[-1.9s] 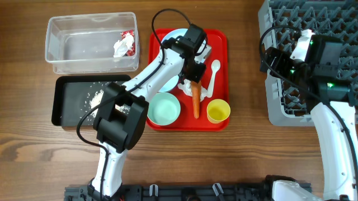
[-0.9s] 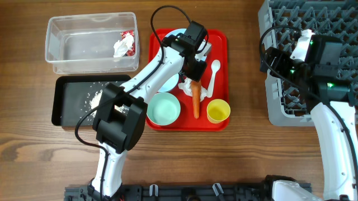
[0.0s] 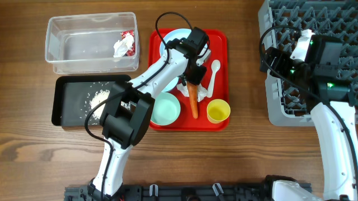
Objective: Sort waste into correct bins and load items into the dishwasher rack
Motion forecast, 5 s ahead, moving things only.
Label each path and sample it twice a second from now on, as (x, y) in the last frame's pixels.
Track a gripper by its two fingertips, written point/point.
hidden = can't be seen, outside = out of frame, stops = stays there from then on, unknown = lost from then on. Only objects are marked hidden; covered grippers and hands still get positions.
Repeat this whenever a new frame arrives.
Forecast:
orange carrot: (193, 98) (194, 100) (195, 100) (195, 100) (195, 100) (195, 100) (194, 101) (191, 96) (183, 86) (148, 83) (123, 98)
robot's left gripper: (192, 77)/(199, 80) (198, 79)/(198, 79) (199, 74)/(199, 74) (193, 70)/(201, 74) (191, 88)/(203, 91) (190, 91)/(203, 94) (190, 97)/(198, 99) (189, 100)/(192, 100) (189, 82)/(192, 82) (140, 76)/(143, 75) (121, 97)/(125, 96)

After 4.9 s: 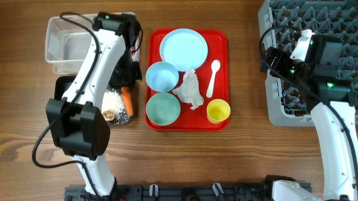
orange carrot: (126, 97) (113, 100) (116, 99) stops
crumpled white napkin: (189, 90) (189, 90) (189, 90) (189, 90) (189, 90) (190, 92) (191, 93) (191, 93) (191, 94) (191, 93) (189, 81)
robot's left gripper: (123, 92)/(127, 92) (109, 97)/(112, 96) (107, 96)/(114, 92) (104, 89)/(125, 80) (167, 65)/(190, 71) (182, 79)/(200, 90) (177, 79)/(195, 90) (194, 70)/(210, 83) (191, 79)/(205, 89) (196, 87)/(196, 87) (204, 64)/(204, 64)

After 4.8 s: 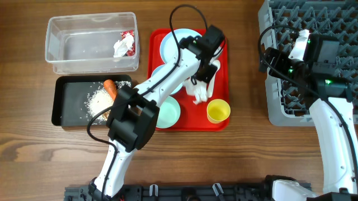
crumpled white napkin: (196, 88) (173, 69) (150, 49) (147, 47) (147, 47) (147, 47) (147, 47) (147, 48) (148, 49) (154, 50) (159, 51)
light blue plate: (183, 50) (183, 50) (183, 50) (183, 50) (183, 50) (183, 50) (182, 50) (181, 50) (180, 50) (186, 50) (193, 50)
robot's left gripper: (203, 73)/(203, 73) (181, 46)/(181, 46) (135, 22)/(135, 22) (137, 17)/(152, 15) (152, 37)/(170, 40) (144, 42)/(162, 43) (145, 47)/(163, 49) (154, 50)/(158, 51) (157, 51)/(157, 51) (172, 50)/(172, 50) (166, 49)/(181, 51)

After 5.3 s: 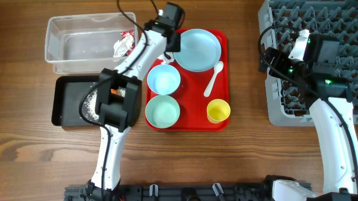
crumpled white napkin: (162, 51) (162, 51) (163, 51) (163, 48) (163, 31) (128, 40) (107, 47) stops
robot's left gripper: (159, 43)/(174, 44) (157, 38)/(171, 36) (162, 43)/(171, 42) (167, 45)/(167, 45) (164, 13)/(164, 13) (116, 20)/(116, 20) (108, 28)/(135, 24) (157, 41)/(183, 48) (180, 67)/(200, 75) (201, 100)/(220, 112) (202, 101)/(212, 106)

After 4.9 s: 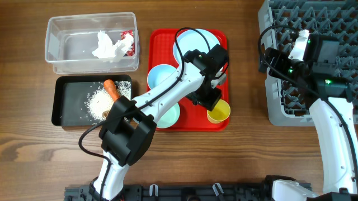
yellow cup: (218, 111) (215, 111) (209, 97) (198, 58) (198, 46) (207, 50) (213, 53) (215, 55) (215, 53) (223, 48) (235, 45)
robot's left gripper: (201, 101)/(213, 109) (203, 102)/(209, 105) (198, 105)/(198, 105) (183, 51)/(183, 51) (188, 44)/(188, 44) (201, 50)/(201, 50) (204, 49)/(204, 49) (209, 52)/(209, 52) (209, 51)/(210, 52) (208, 52)/(209, 53) (198, 46)/(199, 47)
robot's right gripper: (260, 56)/(286, 64) (260, 56)/(286, 64) (259, 56)/(285, 64) (240, 48)/(259, 45) (230, 60)/(230, 44) (223, 68)/(219, 48) (216, 70)/(213, 51) (215, 67)/(212, 52) (213, 65)/(213, 50) (224, 58)/(225, 45) (229, 52)/(237, 46)

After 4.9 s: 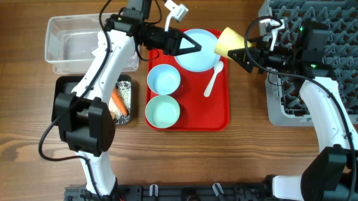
yellow cup: (233, 45) (246, 47) (278, 53) (305, 73) (306, 88) (298, 97) (295, 97) stops
robot's left gripper: (199, 47)/(200, 48) (195, 49)/(197, 50) (197, 53)/(200, 55) (196, 55)/(199, 57) (195, 57)/(199, 59) (195, 58)/(199, 60) (194, 58)/(199, 60) (194, 58)/(199, 61) (190, 56)/(203, 63) (177, 50)/(198, 58) (172, 32)/(195, 39)
robot's right gripper: (229, 53)/(235, 46) (237, 52)/(249, 53) (271, 47)/(291, 53) (305, 74)/(325, 86) (294, 91)/(313, 102) (287, 97)/(305, 107) (286, 85)/(304, 97) (284, 88)/(304, 102) (288, 48)/(312, 59) (249, 36)/(274, 41) (245, 37)/(269, 42)

